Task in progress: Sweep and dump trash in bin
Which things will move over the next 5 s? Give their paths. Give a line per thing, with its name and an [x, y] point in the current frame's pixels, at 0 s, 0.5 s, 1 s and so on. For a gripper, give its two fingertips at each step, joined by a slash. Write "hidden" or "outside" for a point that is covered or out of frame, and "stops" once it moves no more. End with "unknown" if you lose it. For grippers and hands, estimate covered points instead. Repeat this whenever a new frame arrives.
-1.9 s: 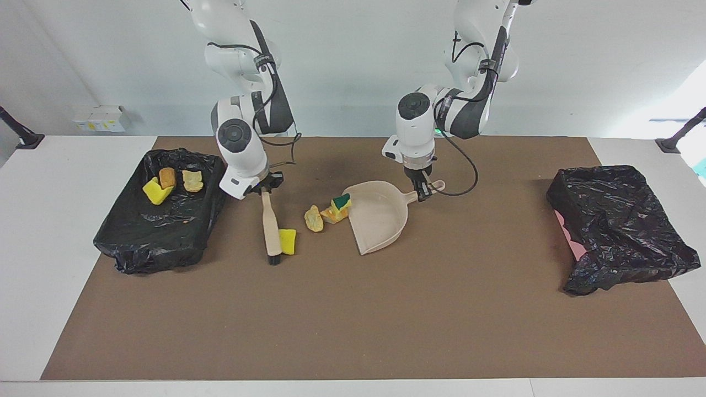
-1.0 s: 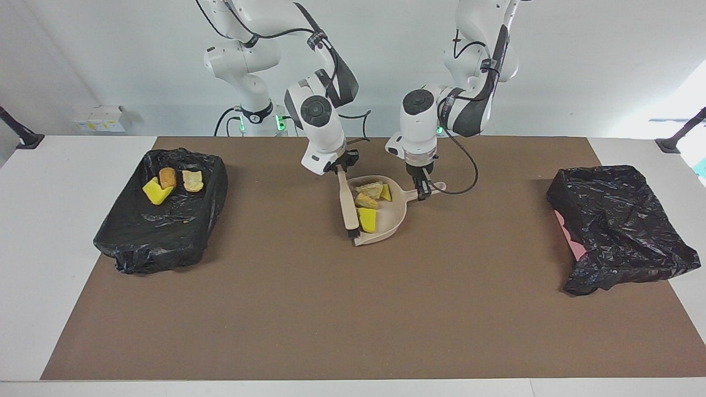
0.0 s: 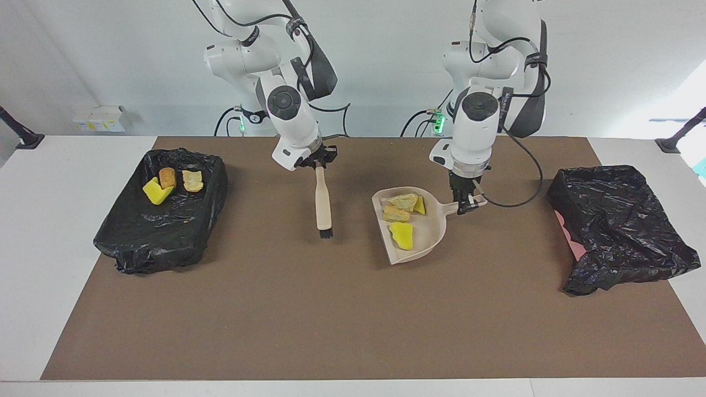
beige hand brush: [322, 200] [335, 193] [352, 178] [357, 170] [355, 169] stops
beige dustpan: [414, 222] [475, 216] [531, 207] [567, 197] [603, 197] [641, 199] [667, 202] [677, 194] [672, 191] [668, 185] [633, 188]
yellow sponge piece: [402, 235] [462, 230] [522, 221] [560, 212] [598, 211] [635, 213] [663, 217] [675, 210] [656, 214] [634, 222] [623, 225]
yellow and green sponge wedge: [417, 205] [478, 199] [534, 191] [569, 181] [607, 178] [646, 179] [653, 182] [645, 180] [628, 187] [602, 207] [590, 216]
tan bread piece: [396, 214] [456, 207] [512, 198] [548, 189] [583, 189] [617, 193] [625, 203] [611, 205] [606, 201] stops
tan bread piece: [404, 202] [464, 196] [522, 187] [557, 176] [592, 176] [625, 179] [617, 184] [582, 183] [589, 193] stops
robot's left gripper: [459, 205]/[463, 214] [521, 200]/[525, 210] [587, 193]/[593, 202] [619, 181]/[626, 190] [656, 169]/[664, 178] [705, 167]/outside outside outside outside outside [684, 137]/[695, 146]
robot's right gripper: [316, 168]/[324, 166] [327, 165]/[335, 163] [344, 149]/[351, 149] [351, 145]/[358, 145] [349, 146]/[357, 145] [339, 153]/[360, 153] [292, 151]/[321, 153] [286, 153]/[315, 155] [235, 154]/[268, 154] [194, 116]/[232, 118] [182, 109]/[222, 112]

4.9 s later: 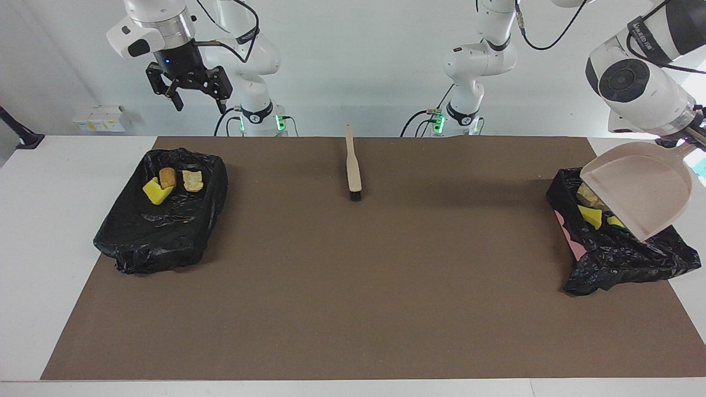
beige dustpan: [641, 186] [567, 199] [499, 213] [437, 231] [385, 240] [357, 256] stops
robot's left gripper: [693, 136]/[705, 144] [603, 150]/[614, 157] [519, 167]/[530, 172] [450, 184]/[460, 187] [387, 195]/[397, 196] [351, 215]/[361, 215] [356, 213]/[387, 214] [434, 228]/[466, 226] [503, 219]/[538, 221] [547, 198]/[585, 201] [557, 155]/[596, 155]
robot's right gripper: [182, 109]/[222, 111] [173, 109]/[212, 113] [175, 108]/[215, 111] [173, 103]/[212, 108] [170, 104]/[210, 108] [168, 110]/[209, 113] stops

